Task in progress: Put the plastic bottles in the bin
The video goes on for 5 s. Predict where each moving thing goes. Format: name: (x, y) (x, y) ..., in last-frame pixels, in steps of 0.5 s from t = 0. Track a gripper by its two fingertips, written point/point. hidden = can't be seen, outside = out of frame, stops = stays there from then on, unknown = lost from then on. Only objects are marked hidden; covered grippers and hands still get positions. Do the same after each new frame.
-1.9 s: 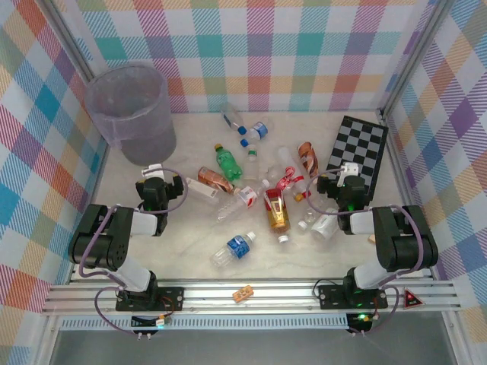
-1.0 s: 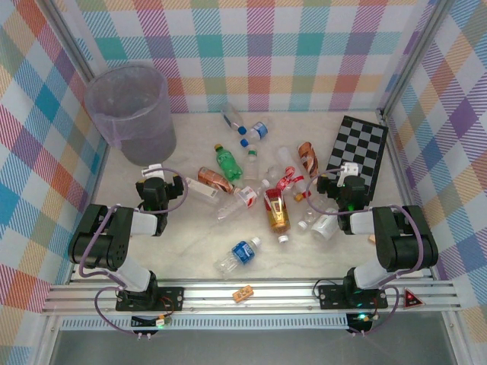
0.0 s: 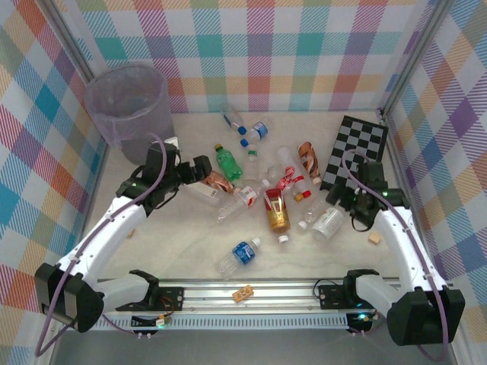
clear bottle with white label: (330, 221) (330, 221) (333, 221) (292, 191) (259, 167) (256, 161) (213, 115) (146, 74) (129, 87) hidden hidden
robot's left gripper: (180, 170)/(206, 163) (198, 176)/(221, 167) (203, 176)/(225, 165) (235, 164)/(250, 152) (255, 168)/(268, 158) (258, 162)/(267, 155) (217, 116)/(226, 107) (133, 65)/(141, 54) (120, 91)/(131, 80) (132, 111)/(146, 106) (133, 123)/(155, 117)
robot's right gripper: (333, 199)/(358, 214) (317, 223)/(337, 239) (320, 224)/(334, 235) (282, 188)/(292, 190) (258, 188)/(265, 188) (255, 185)/(264, 185) (269, 163)/(282, 165) (278, 182)/(298, 188) (286, 191)/(308, 196) (288, 197)/(312, 201) (294, 198)/(319, 203)

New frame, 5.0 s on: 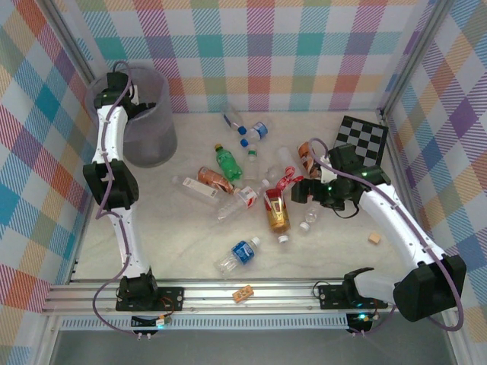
clear bottle with white cap: (314, 210) (314, 210) (314, 210) (314, 210) (316, 209) (300, 193) (271, 174) (261, 172) (260, 169) (247, 164) (177, 106)
robot's left gripper: (133, 123)/(155, 117) (129, 116)/(154, 109) (111, 89)/(140, 82) (148, 132)/(177, 125) (193, 171)/(214, 158) (221, 167)/(238, 153) (248, 170)/(264, 157) (260, 167)/(269, 158) (261, 164)/(269, 158) (250, 158)/(258, 153) (171, 93)/(179, 86)
robot's right gripper: (295, 198)/(320, 203) (304, 205)/(331, 214) (300, 214)/(324, 226) (299, 214)/(320, 225) (305, 217)/(318, 224) (296, 202)/(307, 206) (258, 190)/(264, 189) (253, 188)/(259, 187) (252, 185)/(263, 183) (272, 175)/(288, 174) (276, 182)/(294, 184)

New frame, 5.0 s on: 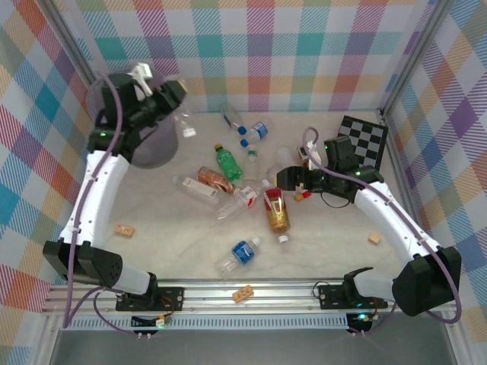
clear bottle with white cap: (179, 106) (156, 102) (133, 98) hidden hidden hidden hidden hidden hidden hidden hidden
bottle with gold and red label: (277, 214) (277, 214) (277, 214) (277, 214) (277, 214) (277, 214) (277, 214) (276, 214) (268, 203) (248, 192) (242, 187)
robot's left gripper: (176, 96)/(183, 89) (121, 82)/(126, 73) (117, 85)/(123, 77) (122, 114)/(140, 104) (124, 118)/(148, 108) (102, 93)/(130, 83) (157, 140)/(184, 133) (199, 183)/(219, 174) (215, 184)/(228, 171) (231, 185)/(241, 172) (239, 185)/(247, 175)
robot's right gripper: (275, 182)/(294, 183) (278, 189)/(297, 191) (279, 194)/(298, 196) (283, 201)/(303, 202) (287, 201)/(309, 202) (282, 220)/(307, 217) (269, 222)/(292, 220) (269, 228)/(286, 227) (265, 221)/(280, 218) (244, 210)/(255, 207) (237, 205)/(247, 202)

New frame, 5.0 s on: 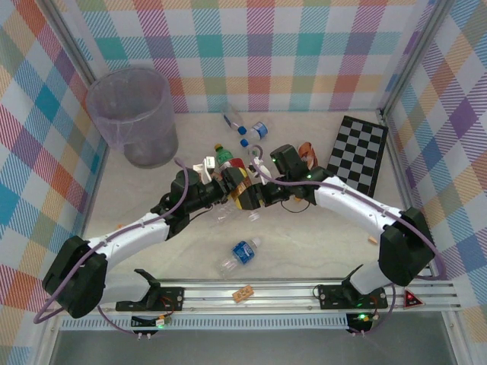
bottle with gold and red label: (242, 187) (240, 185) (202, 137) (150, 98) (126, 91) (128, 100) hidden hidden (145, 131) stops
robot's left gripper: (239, 185)/(247, 175) (236, 181)/(245, 173) (210, 138)/(220, 131) (132, 90)/(143, 81) (109, 83)/(119, 72) (115, 91)/(127, 83) (135, 112)/(152, 108) (134, 114)/(158, 109) (121, 88)/(149, 85) (118, 82)/(152, 80) (168, 153)/(197, 155)
robot's right gripper: (237, 205)/(247, 202) (233, 204)/(248, 199) (253, 200)/(272, 194) (272, 212)/(296, 217) (280, 214)/(304, 218) (278, 222)/(302, 227) (281, 226)/(304, 239) (286, 229)/(309, 244) (270, 240)/(294, 255) (242, 240)/(266, 255) (234, 245)/(258, 258)

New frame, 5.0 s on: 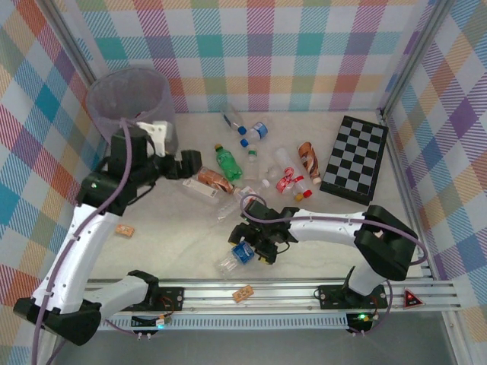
clear bottle with blue label: (237, 255) (237, 255) (244, 240) (251, 199) (246, 185) (242, 181) (226, 159) (178, 108) (131, 75) (123, 83) (130, 103)
robot's left gripper: (169, 154)/(198, 156) (182, 193)/(205, 189) (188, 189)/(208, 182) (218, 196)/(237, 195) (234, 193)/(253, 198) (237, 192)/(249, 195) (228, 182)/(242, 185) (173, 119)/(186, 115) (126, 82)/(138, 72) (120, 100)/(133, 92) (125, 120)/(141, 114)
robot's right gripper: (234, 244)/(258, 258) (233, 245)/(253, 257) (238, 236)/(252, 245) (255, 180)/(268, 188) (241, 172)/(254, 177) (237, 170)/(251, 175) (259, 155)/(280, 166) (274, 180)/(296, 187) (277, 195)/(299, 202) (279, 200)/(302, 206) (279, 199)/(302, 204)

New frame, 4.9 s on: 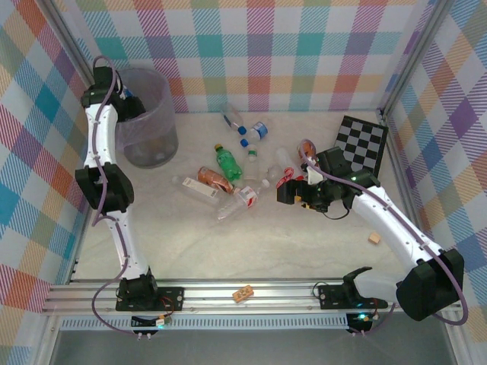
brown bottle with white swirls: (309, 161) (309, 161) (309, 161) (309, 161) (309, 161) (309, 162) (307, 162) (310, 154) (286, 161) (262, 169) (247, 173)
robot's left gripper: (124, 118)/(138, 112) (123, 122)/(147, 113) (114, 108)/(141, 98) (121, 106)/(152, 99) (172, 174)/(199, 171) (188, 190)/(215, 186) (193, 187)/(219, 183) (204, 181)/(227, 175) (225, 167)/(242, 159) (238, 165)/(251, 156) (243, 166)/(251, 160)
robot's right gripper: (278, 199)/(301, 205) (280, 197)/(303, 203) (292, 180)/(319, 180) (305, 159)/(327, 156) (305, 167)/(324, 164) (306, 170)/(321, 168) (306, 171)/(317, 170) (309, 164)/(318, 162) (270, 178)/(277, 175) (253, 184)/(259, 180) (248, 185)/(254, 182)

